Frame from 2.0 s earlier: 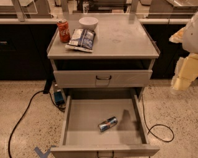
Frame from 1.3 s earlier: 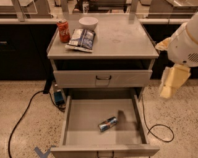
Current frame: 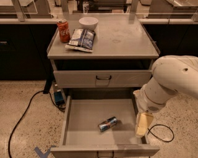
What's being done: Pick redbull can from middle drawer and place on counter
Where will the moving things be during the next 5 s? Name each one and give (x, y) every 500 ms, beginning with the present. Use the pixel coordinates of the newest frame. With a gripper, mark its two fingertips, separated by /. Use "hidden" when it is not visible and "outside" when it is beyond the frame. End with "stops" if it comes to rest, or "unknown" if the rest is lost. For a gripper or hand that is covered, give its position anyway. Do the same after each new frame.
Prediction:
yellow two-finger gripper: (134, 93)/(139, 136) (131, 93)/(136, 135) (125, 95)/(128, 135) (120, 97)/(123, 135) (115, 98)/(118, 134) (113, 99)/(116, 134) (112, 100)/(114, 135) (112, 105)/(114, 137) (110, 110)/(111, 141) (108, 113)/(109, 143) (106, 112)/(107, 141)

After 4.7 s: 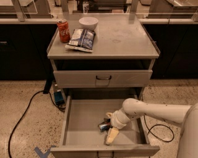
blue and silver Red Bull can: (108, 124) (108, 124) (108, 124) (108, 125) (108, 126) (109, 127) (109, 127) (109, 118) (107, 112) (105, 108) (101, 99)
yellow two-finger gripper: (107, 114)/(108, 143) (105, 111)/(106, 139) (105, 111)/(106, 137) (105, 113)/(106, 137) (105, 116)/(106, 138) (104, 118)/(105, 133) (104, 121)/(105, 132) (104, 111)/(105, 122) (103, 105)/(103, 116) (100, 101)/(101, 113) (97, 93)/(98, 105)

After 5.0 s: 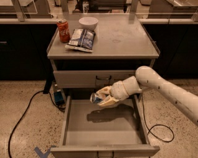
blue and silver Red Bull can: (101, 99) (97, 86) (98, 73) (102, 59) (106, 45) (112, 32) (117, 26) (116, 27) (115, 30) (113, 37) (113, 39)
yellow two-finger gripper: (97, 93)/(98, 105) (92, 79)/(94, 94) (92, 65)/(95, 81) (95, 51)/(98, 67) (98, 36)/(101, 53) (106, 24)/(108, 40) (110, 18)/(112, 34) (110, 19)/(111, 34) (109, 21)/(110, 35) (109, 28)/(108, 41) (109, 30)/(108, 43)

